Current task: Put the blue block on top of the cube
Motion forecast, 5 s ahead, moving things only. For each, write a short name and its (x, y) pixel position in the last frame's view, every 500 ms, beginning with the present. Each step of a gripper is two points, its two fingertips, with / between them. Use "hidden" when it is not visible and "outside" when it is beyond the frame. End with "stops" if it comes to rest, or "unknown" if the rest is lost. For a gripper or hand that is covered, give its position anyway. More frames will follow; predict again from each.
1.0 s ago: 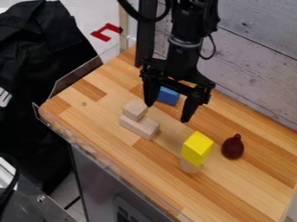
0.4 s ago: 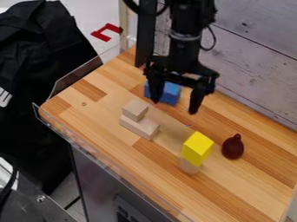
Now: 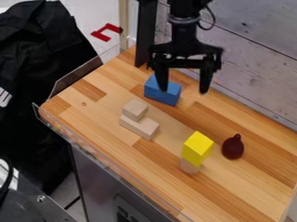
blue rectangular block: (163, 90) (163, 90) (163, 90) (163, 90) (163, 90) (163, 90) (163, 90) (161, 91) (165, 85) (158, 87) (141, 96)
black robot gripper: (164, 91)/(203, 93) (165, 92)/(197, 84) (167, 95)/(192, 83) (164, 93)/(185, 79) (155, 88)/(173, 74) (153, 92)/(170, 78) (154, 100)/(170, 85) (156, 99)/(167, 87) (159, 94)/(171, 82) (151, 97)/(164, 85) (133, 106)/(147, 92)

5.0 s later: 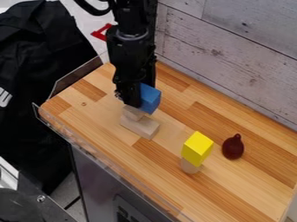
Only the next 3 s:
blue rectangular block: (141, 96) (139, 97) (136, 98) (135, 99) stops
black robot gripper: (133, 106)/(147, 92) (131, 108)/(145, 94) (129, 109)/(143, 94) (127, 111)/(144, 93) (130, 100)/(152, 82) (143, 76)/(171, 65) (157, 75)/(192, 72)

